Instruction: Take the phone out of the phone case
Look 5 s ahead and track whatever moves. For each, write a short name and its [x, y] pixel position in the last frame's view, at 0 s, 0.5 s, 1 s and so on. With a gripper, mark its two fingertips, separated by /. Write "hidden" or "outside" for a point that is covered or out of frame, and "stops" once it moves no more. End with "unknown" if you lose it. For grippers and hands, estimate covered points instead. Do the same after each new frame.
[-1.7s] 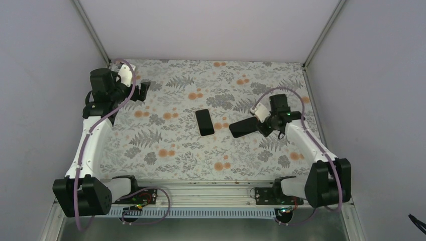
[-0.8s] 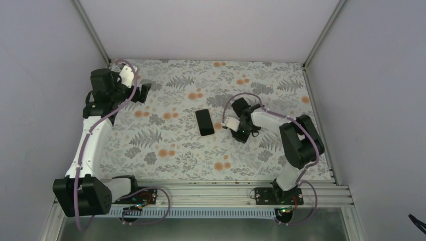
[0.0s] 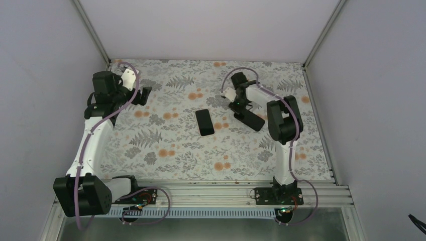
black phone with magenta edges: [249, 119] [261, 127] [269, 132] [271, 134] [271, 134] [271, 134] [271, 134] [270, 133] [263, 129] [257, 125] [257, 125]
black phone case: [249, 119] [261, 127] [269, 132] [271, 134] [271, 134] [271, 134] [271, 134] [270, 133] [263, 129] [257, 125] [257, 125]
robot's right gripper: [236, 109]/[236, 108] [251, 112]/[252, 112] [276, 118]/[276, 117] [289, 136]/[289, 136] [264, 142]/[264, 141] [255, 130]/[255, 129] [281, 141]/[282, 140] [279, 147]/[279, 146] [250, 135]/[251, 135] [258, 134]/[261, 117] [264, 130]/[262, 115]

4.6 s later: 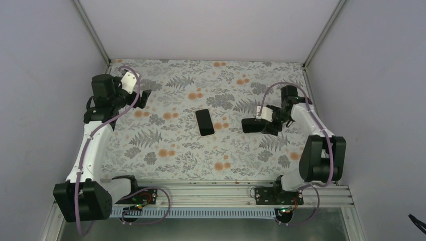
black phone with magenta edges: [257, 125] [257, 125] [257, 125] [257, 124] [257, 125] [257, 126] [252, 120] [238, 108] [229, 101] [221, 106] [221, 111]
black phone case: [257, 125] [257, 125] [257, 125] [257, 124] [257, 125] [257, 126] [252, 120] [238, 108] [229, 101] [221, 106] [221, 111]
robot's left gripper: [130, 80]/[150, 91] [127, 83]/[148, 94] [127, 83]/[148, 93] [130, 85]/[150, 96] [132, 87]/[151, 98] [145, 85]/[162, 98] [184, 74]/[194, 92] [213, 90]/[219, 104] [216, 96]/[223, 107] [220, 102]/[220, 102] [217, 107]/[217, 108]
robot's right gripper: [262, 133]/[264, 116] [263, 131]/[261, 115] [263, 131]/[261, 114] [263, 132]/[261, 116] [265, 132]/[263, 116] [266, 135]/[265, 122] [259, 129]/[260, 115] [245, 119]/[248, 103] [236, 112]/[239, 96] [232, 108]/[236, 92] [240, 114]/[244, 98]

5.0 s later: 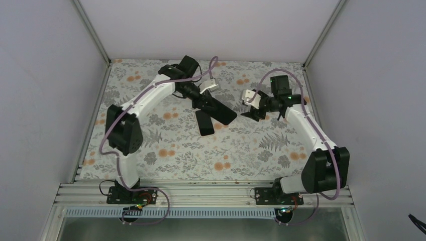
robot's right gripper: [241, 114]/[244, 99] [240, 117]/[242, 103] [236, 114]/[238, 102] [236, 110]/[238, 100] [234, 107]/[237, 98] [225, 111]/[225, 99] [216, 118]/[214, 107] [234, 121]/[234, 110] [236, 118]/[236, 109] [238, 114]/[239, 106] [239, 118]/[239, 109]

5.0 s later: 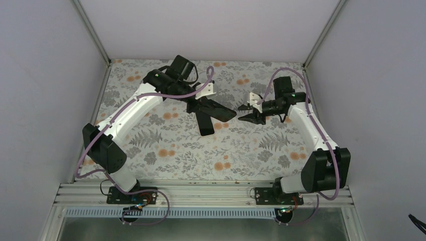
black phone with magenta edges: [219, 111] [219, 111] [218, 107] [215, 105] [209, 114] [204, 108] [200, 105] [221, 67] [221, 40] stops
black phone case: [219, 111] [219, 111] [218, 107] [215, 105] [209, 114] [204, 108] [200, 105] [221, 67] [221, 40] stops
robot's left gripper: [214, 107]/[214, 109] [214, 106]/[214, 108] [214, 104]/[214, 106] [213, 103]/[213, 105] [208, 108]/[208, 110] [202, 103]/[202, 105] [202, 67]/[206, 85] [193, 47]/[206, 75] [213, 52]/[227, 73] [212, 45]/[228, 64] [210, 43]/[227, 62]
robot's right gripper: [239, 118]/[239, 109] [238, 116]/[238, 107] [237, 110]/[238, 102] [231, 106]/[233, 97] [217, 114]/[216, 108] [211, 108]/[211, 107] [209, 109]/[209, 108] [229, 71]/[229, 70] [227, 46]/[228, 46] stops

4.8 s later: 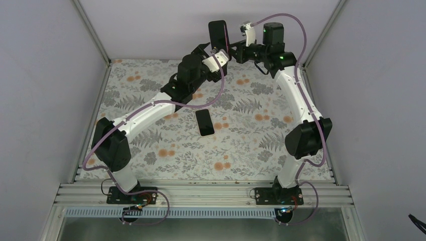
black phone with magenta edges: [220, 41] [220, 40] [220, 40] [219, 40] [218, 39] [216, 38] [218, 40] [208, 41] [184, 56] [162, 99] [155, 114]
black phone case: [220, 41] [221, 40] [220, 40] [219, 40] [218, 40] [217, 39] [219, 41] [230, 45] [242, 63] [248, 93] [249, 103]
robot's left gripper: [210, 44]/[226, 63] [216, 44]/[232, 63] [214, 46]/[231, 63] [210, 45]/[228, 61] [209, 44]/[225, 54] [209, 48]/[219, 53] [217, 50]/[219, 51] [211, 53]/[213, 54] [173, 59]/[175, 60] [152, 105]/[152, 107] [157, 110]/[161, 122]
robot's right gripper: [226, 48]/[227, 48] [226, 47]/[227, 47] [226, 48]/[227, 48] [226, 48]/[227, 48] [225, 45]/[226, 45] [222, 47]/[222, 47] [223, 48]/[224, 47] [225, 52]/[226, 52] [247, 70]/[248, 69] [254, 100]/[255, 99] [253, 105]/[256, 105]

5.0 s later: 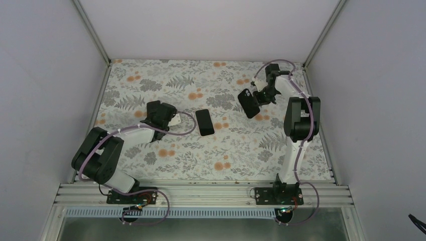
robot's left gripper: [157, 110]/[160, 122] [168, 96]/[176, 115] [197, 93]/[197, 93] [209, 97]/[209, 98] [191, 105]/[192, 105] [192, 113]/[192, 113] [193, 113]/[193, 114] [200, 114]/[200, 114] [215, 119]/[215, 119] [213, 120]/[214, 122] [174, 79]/[186, 92]
robot's right gripper: [254, 105]/[256, 105] [254, 105]/[268, 99] [228, 136]/[228, 136] [213, 146]/[214, 145] [219, 135]/[219, 134] [216, 129]/[216, 128] [218, 129]/[218, 129] [214, 133]/[214, 133] [202, 138]/[202, 137] [199, 139]/[200, 136] [211, 137]/[216, 119]

